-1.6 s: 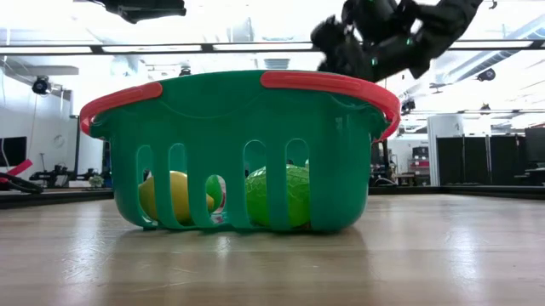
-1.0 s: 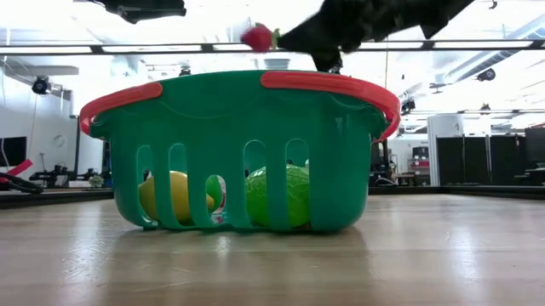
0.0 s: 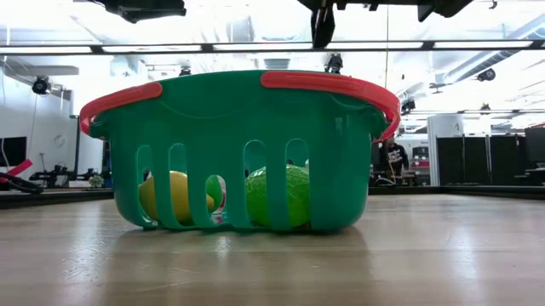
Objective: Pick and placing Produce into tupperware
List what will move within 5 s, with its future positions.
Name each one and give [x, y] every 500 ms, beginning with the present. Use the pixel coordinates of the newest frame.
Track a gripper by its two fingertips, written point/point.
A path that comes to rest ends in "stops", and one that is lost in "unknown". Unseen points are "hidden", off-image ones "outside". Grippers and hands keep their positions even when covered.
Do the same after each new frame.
red toy strawberry: hidden hidden hidden hidden hidden [236, 22] hidden [256, 13] hidden hidden [234, 9]
robot's right gripper: outside outside outside outside outside [259, 22]/[259, 22] outside [285, 20]/[285, 20] outside outside outside

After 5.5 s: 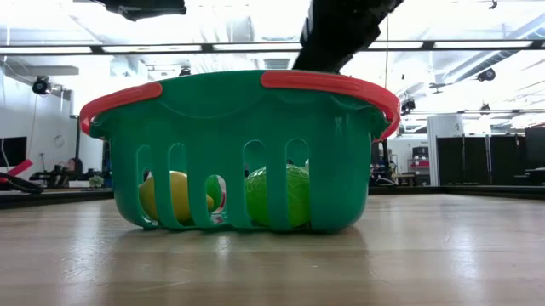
red toy strawberry: hidden [298, 139] [310, 151] hidden hidden hidden hidden hidden hidden hidden hidden
robot's left gripper: [184, 3]/outside [184, 2]/outside [184, 3]/outside [184, 2]/outside [184, 4]/outside [183, 16]/[181, 12] [182, 17]/[181, 10] [182, 18]/[181, 11] [182, 19]/[181, 14] [181, 25]/[186, 25] [177, 44]/[189, 40]
robot's right gripper: [284, 86]/[284, 86] [323, 117]/[323, 117] [326, 119]/[326, 119] [292, 76]/[291, 85] outside outside outside/[403, 8] [413, 24]/[405, 34] [413, 44]/[413, 45] [413, 41]/[413, 41] [414, 19]/[414, 19]

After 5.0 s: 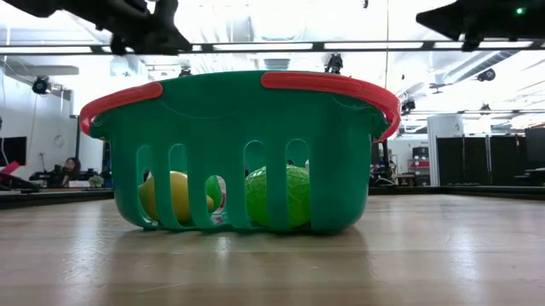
yellow toy lemon: [173, 197] [173, 197] [173, 197] [173, 197] [173, 197] [176, 196] [187, 194] stops
robot's left gripper: [177, 44]/[189, 40] [195, 92]/[202, 79] [226, 128]/[229, 118] [226, 162]/[226, 158] [234, 159]/[217, 160] [228, 194]/[205, 199] [237, 189]/[215, 196] [236, 189]/[216, 196] [231, 200]/[216, 204] [229, 199]/[224, 201] [233, 184]/[230, 185]
robot's right gripper: [414, 19]/[414, 19] [428, 12]/[428, 12] stops

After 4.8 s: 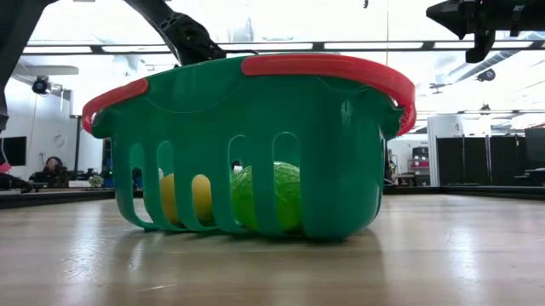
robot's left gripper: [228, 197]/[223, 199] [245, 144]/[243, 144] [246, 69]/[244, 68] [243, 78]/[240, 76] [265, 108]/[261, 106] [272, 120]/[264, 114] [300, 56]/[303, 50] outside outside outside outside

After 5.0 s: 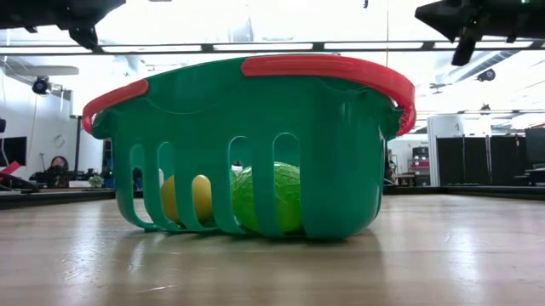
robot's left gripper: outside [129, 16]/[129, 16] [124, 57]/[124, 57] [123, 49]/[123, 49] [128, 72]/[128, 72] stops
robot's right gripper: [415, 13]/[415, 14] [419, 19]/[419, 20] [423, 66]/[423, 66] [427, 67]/[427, 68] [427, 71]/[427, 72] stops

